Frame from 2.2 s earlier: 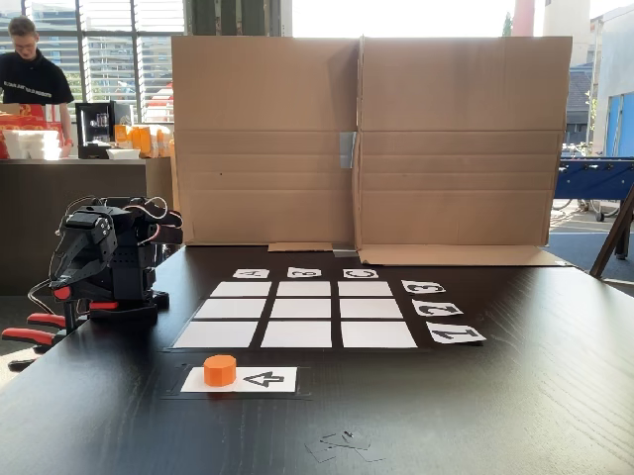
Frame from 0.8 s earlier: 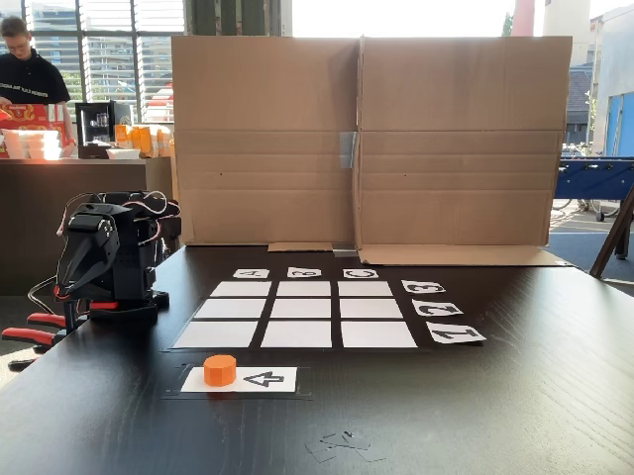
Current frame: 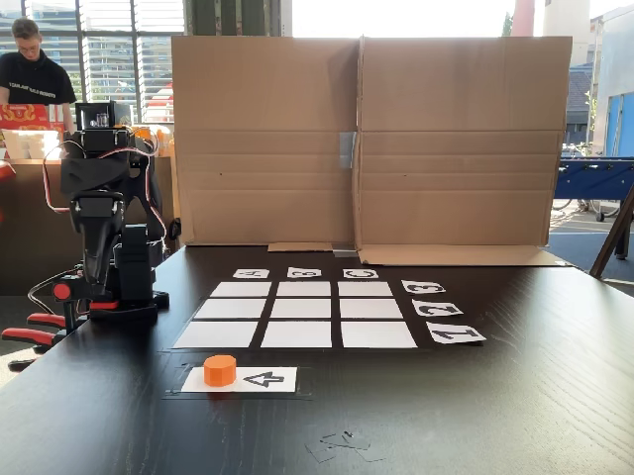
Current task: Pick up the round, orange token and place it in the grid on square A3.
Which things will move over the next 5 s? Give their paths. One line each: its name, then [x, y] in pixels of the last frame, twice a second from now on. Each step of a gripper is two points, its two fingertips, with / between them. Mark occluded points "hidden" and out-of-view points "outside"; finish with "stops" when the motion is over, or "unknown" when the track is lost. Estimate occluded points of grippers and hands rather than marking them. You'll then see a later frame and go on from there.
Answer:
round orange token: [220, 370] [220, 370] [220, 370] [220, 370] [220, 370] [218, 370] [211, 369] [206, 369] [208, 348] [221, 296] [226, 277]
black robot gripper: [94, 285]/[97, 281] [136, 309]/[157, 303] [158, 321]/[194, 311] [181, 335]/[234, 323] [183, 351]/[241, 340] [185, 366]/[244, 357] [190, 375]/[231, 371] [189, 379]/[224, 376] [192, 359]/[227, 353] [207, 306]/[237, 299] [217, 285]/[238, 278]

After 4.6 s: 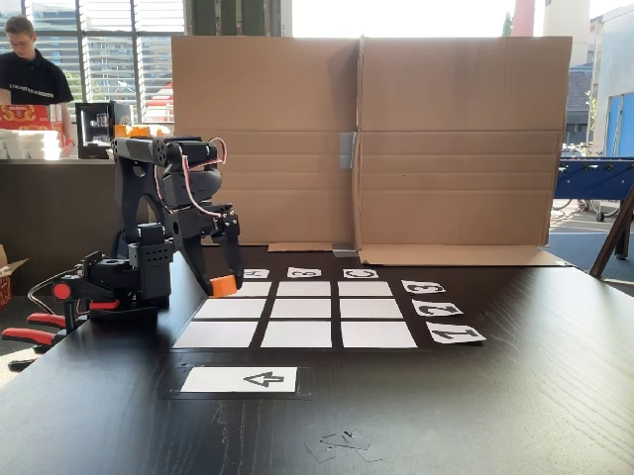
round orange token: [224, 286] [226, 275] [228, 263] [230, 261] [231, 273] [228, 282] stops
black robot gripper: [210, 295]/[239, 288] [219, 282]/[238, 276] [228, 270]/[236, 264] [234, 267]/[236, 261] [236, 279]/[236, 272] [231, 287]/[232, 278] [233, 289]/[234, 278] [246, 268]/[252, 247] [243, 229]/[251, 209] [227, 187]/[230, 179] [77, 190]/[70, 181]

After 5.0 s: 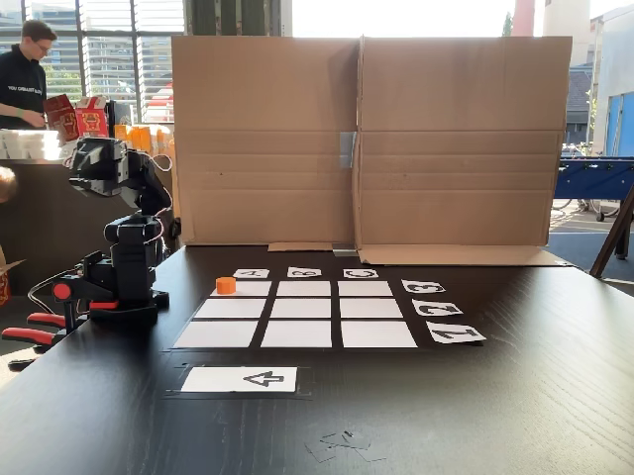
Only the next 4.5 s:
black robot gripper: [77, 190]/[70, 181] [47, 259]/[43, 253] [35, 287]/[33, 282] stops

